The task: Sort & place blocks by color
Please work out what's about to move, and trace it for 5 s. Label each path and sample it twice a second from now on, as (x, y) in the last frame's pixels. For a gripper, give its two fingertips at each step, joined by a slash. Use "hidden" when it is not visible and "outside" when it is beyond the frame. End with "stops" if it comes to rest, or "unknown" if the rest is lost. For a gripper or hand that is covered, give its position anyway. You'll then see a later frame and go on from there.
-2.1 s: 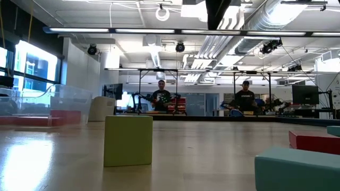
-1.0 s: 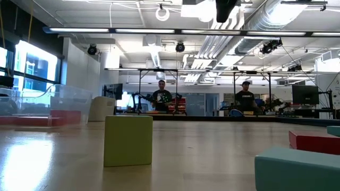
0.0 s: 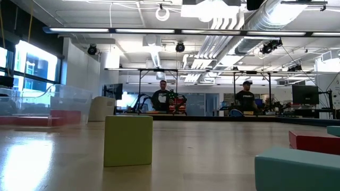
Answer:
red rectangular block: (317, 142) (317, 142) (317, 142) (317, 142) (317, 142) (317, 142) (317, 142) (315, 143) (306, 136) (255, 95) (205, 55)
robot's right gripper: outside/(250, 11) (218, 11)/(252, 21) (233, 50)/(282, 53) (274, 96)/(330, 90) (291, 84)/(338, 77) (289, 89)/(335, 86) (282, 128)/(335, 131) (282, 152)/(338, 158) (309, 160)/outside (271, 125)/(297, 130) (191, 56)/(205, 65)

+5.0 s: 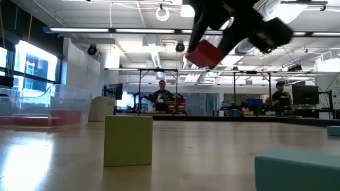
red rectangular block: (205, 55) (189, 41) (173, 28) (175, 16) (176, 6) hidden hidden hidden (147, 10) (101, 43) (66, 63)
robot's left gripper: outside outside outside outside outside outside outside outside (151, 4)/(149, 3) (102, 46)/(99, 46) (65, 60)/(63, 60)
robot's right gripper: (191, 56)/(205, 65) (171, 37)/(178, 46) (168, 23)/(170, 35) (173, 9)/(172, 22) outside/(174, 3) outside outside outside outside/(154, 13) outside/(153, 22) (153, 13)/(161, 36)

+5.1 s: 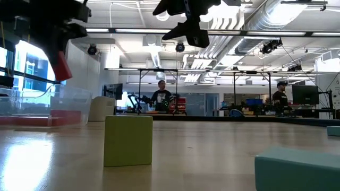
red rectangular block: (60, 65) (52, 75) (50, 81) (56, 103) (59, 117) stops
robot's left gripper: (60, 64)/(57, 64) (49, 75)/(48, 75) (47, 80)/(47, 79) (44, 82)/(48, 81) (49, 78)/(51, 76) (78, 51)/(78, 45) (102, 21)/(101, 14) (106, 23)/(106, 11) stops
robot's right gripper: (154, 16)/(163, 38) (154, 16)/(163, 38) (153, 18)/(163, 39) (154, 18)/(164, 39) (196, 53)/(210, 66) (259, 65)/(271, 71) (318, 84)/(320, 82) (338, 97)/(333, 93) outside/(337, 89) (338, 107)/outside (338, 110)/outside

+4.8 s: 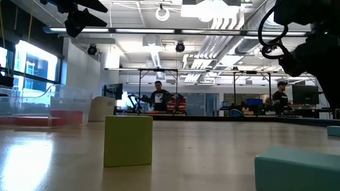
teal block: (337, 131) (337, 131) (337, 131) (337, 131) (323, 123) (264, 83) (212, 42) (189, 24) (171, 38) (159, 51) (154, 52)
robot's left gripper: (107, 25)/(107, 13) (107, 25)/(108, 13) (107, 25)/(108, 13) (107, 25)/(108, 13) (107, 25)/(108, 13) (105, 27)/(110, 12) (124, 24)/(129, 9) (138, 32)/(144, 16) (141, 45)/(148, 30) (145, 58)/(153, 43) (150, 65)/(157, 51)
robot's right gripper: (338, 110)/outside outside outside outside outside (265, 88)/(270, 93) (207, 41)/(210, 47) (187, 24)/(189, 28) (172, 43)/(174, 45) (160, 59)/(162, 60) (155, 57)/(157, 58)

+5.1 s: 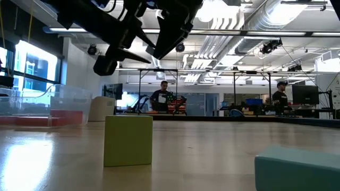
teal block: (154, 52) (154, 52) (148, 53) (123, 45) hidden hidden hidden hidden hidden hidden hidden
robot's left gripper: (151, 63)/(157, 52) (156, 56)/(157, 53) (154, 55)/(155, 52) (134, 49)/(135, 46) (70, 32)/(71, 29) outside outside outside outside outside outside
robot's right gripper: (155, 57)/(157, 58) (156, 57)/(158, 58) (156, 58)/(160, 59) (165, 60)/(170, 63) (163, 60)/(170, 63) (142, 39)/(156, 54) (129, 21)/(147, 41) (129, 1)/(149, 28) outside/(141, 5) outside/(126, 36) (112, 61)/(124, 81)

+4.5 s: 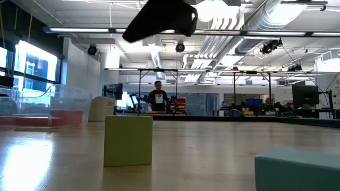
green square block: (128, 141) (128, 141) (128, 141) (128, 141) (128, 141) (122, 138) (97, 110) (97, 56) (115, 33) (130, 12) hidden
robot's left gripper: outside outside outside outside outside outside outside outside (50, 21)/(40, 8) (98, 22)/(96, 14) (128, 1)/outside
robot's right gripper: outside/(126, 36) (112, 61)/(124, 81) (122, 101)/(130, 111) (125, 110)/(132, 117) (127, 132)/(134, 132) (128, 131)/(131, 133) (100, 105)/(108, 111) (98, 53)/(102, 57) (112, 27)/(113, 31) (132, 6)/(131, 11) outside

